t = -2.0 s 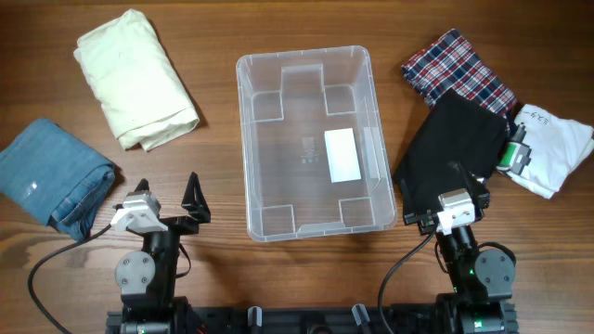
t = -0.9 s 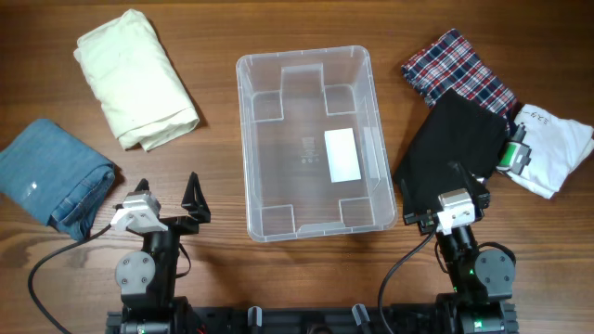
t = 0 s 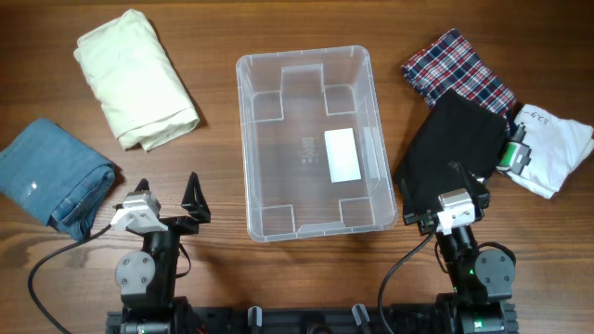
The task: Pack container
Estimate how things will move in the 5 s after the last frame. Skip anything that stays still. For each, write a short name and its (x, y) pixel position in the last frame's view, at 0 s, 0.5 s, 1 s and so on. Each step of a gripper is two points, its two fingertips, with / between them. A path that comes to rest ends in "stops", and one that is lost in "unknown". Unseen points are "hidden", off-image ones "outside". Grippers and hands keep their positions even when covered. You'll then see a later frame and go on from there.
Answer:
folded black garment: (450, 156) (450, 156) (450, 156) (449, 157) (450, 150) (453, 113) (392, 120) (331, 127) (294, 131) stops
robot's left gripper: (146, 180)/(194, 173) (149, 180)/(194, 173) (141, 167)/(190, 149) (150, 172)/(196, 153) stops
robot's right gripper: (402, 180)/(455, 163) (414, 170)/(467, 162) (432, 123)/(483, 130) (469, 149)/(507, 170) (449, 148)/(464, 157) (472, 107)/(475, 107) (320, 91)/(323, 89) (284, 111)/(315, 98) (391, 35)/(452, 27) (446, 98)/(494, 85) (430, 101)/(471, 76)

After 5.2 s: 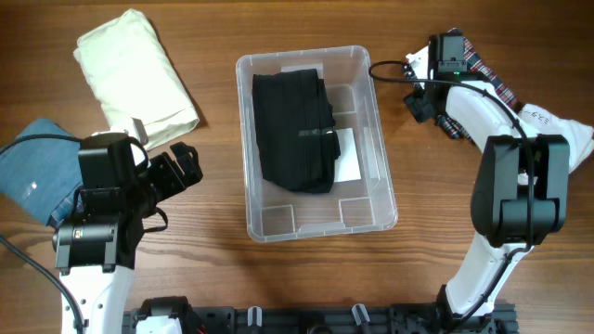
folded plaid garment: (462, 86) (461, 85) (456, 80) (411, 101) (314, 197) (304, 176) (317, 184) stops
robot's right gripper: (420, 104)/(459, 78) (432, 94)/(454, 80) (440, 58)/(444, 56) (386, 85)/(390, 83) (313, 189)/(313, 184) (308, 156)/(309, 151) (320, 190)/(325, 145) (305, 154)/(306, 154) (300, 219)/(300, 218) (322, 115)/(346, 99) (566, 120)/outside

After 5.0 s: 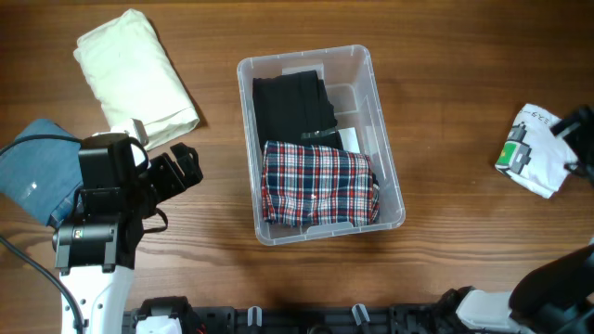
white shirt with green print: (545, 150) (545, 150) (530, 109) (479, 74) (327, 98) (324, 110) (326, 111) stops
robot's left gripper: (150, 173)/(196, 154) (150, 177)/(197, 158) (150, 177)/(197, 158) (150, 177)/(197, 158) (151, 177)/(197, 158) (151, 178)/(197, 159) (152, 179)/(198, 159) (153, 180)/(198, 161) (125, 187)/(169, 159) (22, 261)/(21, 209) (27, 214)/(37, 173)
robot's right gripper: (566, 120)/outside (550, 147)/(579, 182) (542, 146)/(543, 147) (491, 57)/(493, 57) (337, 106)/(340, 105) (322, 96)/(355, 94) (314, 114)/(314, 113) (326, 125)/(334, 123) (353, 117)/(399, 95) (341, 132)/(385, 109) (341, 134)/(385, 111)

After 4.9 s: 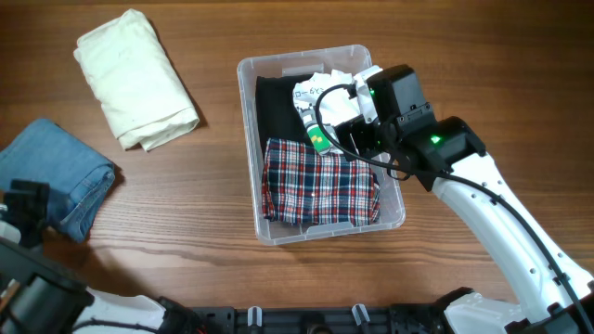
folded blue jeans: (56, 177) (82, 156) (146, 93) (238, 96) (307, 110) (320, 114) (318, 117) stops
folded cream garment: (136, 81) (140, 78) (140, 78) (140, 78) (140, 78) (140, 78) (140, 78) (140, 78) (140, 78) (142, 77) (156, 76)
robot's left gripper: (26, 229)/(35, 186) (75, 177)/(75, 176) (137, 107)/(139, 107) (317, 109)/(319, 109) (298, 128)/(335, 129) (283, 58)/(321, 64) (305, 113)/(307, 113) (251, 105)/(300, 109) (83, 163)/(112, 126) (92, 125)/(116, 97) (144, 92)/(145, 90)
robot's right gripper: (341, 133)/(385, 111) (342, 138)/(386, 115) (452, 92)/(514, 101) (450, 103)/(503, 118) (450, 103)/(502, 118) (448, 103)/(500, 118) (444, 103)/(495, 118) (443, 104)/(494, 118) (439, 106)/(489, 120) stops

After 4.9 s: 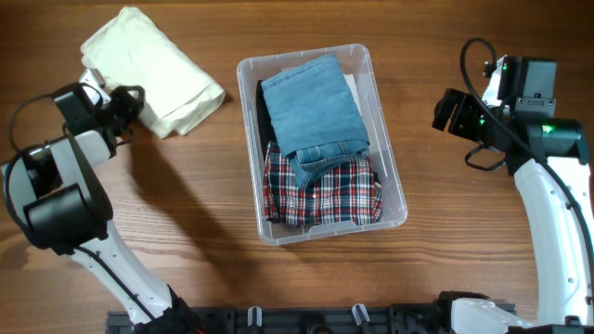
folded cream garment: (151, 72) (190, 88) (260, 111) (339, 150) (337, 150) (341, 153) (337, 151) stops
robot's left gripper: (134, 94)/(142, 86) (144, 75)/(145, 74) (275, 113)/(277, 113) (319, 150)/(343, 157) (307, 83)/(353, 105) (335, 156)/(335, 156) (255, 129)/(301, 129) (138, 123)/(191, 105) (134, 216)/(188, 201) stops
robot's right gripper: (437, 108)/(486, 121) (436, 109)/(486, 120) (433, 109)/(482, 120) (431, 110)/(480, 121) (431, 110)/(480, 121) (431, 112)/(480, 123) (426, 93)/(477, 98) (436, 93)/(492, 92) (425, 194)/(476, 196) (420, 182)/(477, 170) (407, 178)/(459, 164)

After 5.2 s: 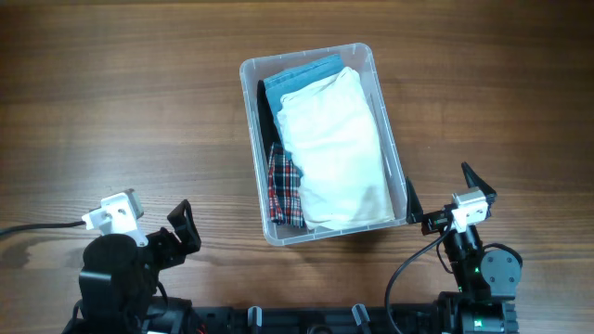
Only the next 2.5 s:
robot's left gripper: (134, 219)/(188, 204) (134, 219)/(188, 204) (134, 219)/(188, 204) (137, 214)/(187, 201) (165, 175)/(216, 179) (164, 175)/(215, 179)
robot's right gripper: (407, 178)/(459, 164) (409, 177)/(462, 164) (425, 172)/(480, 166) stops

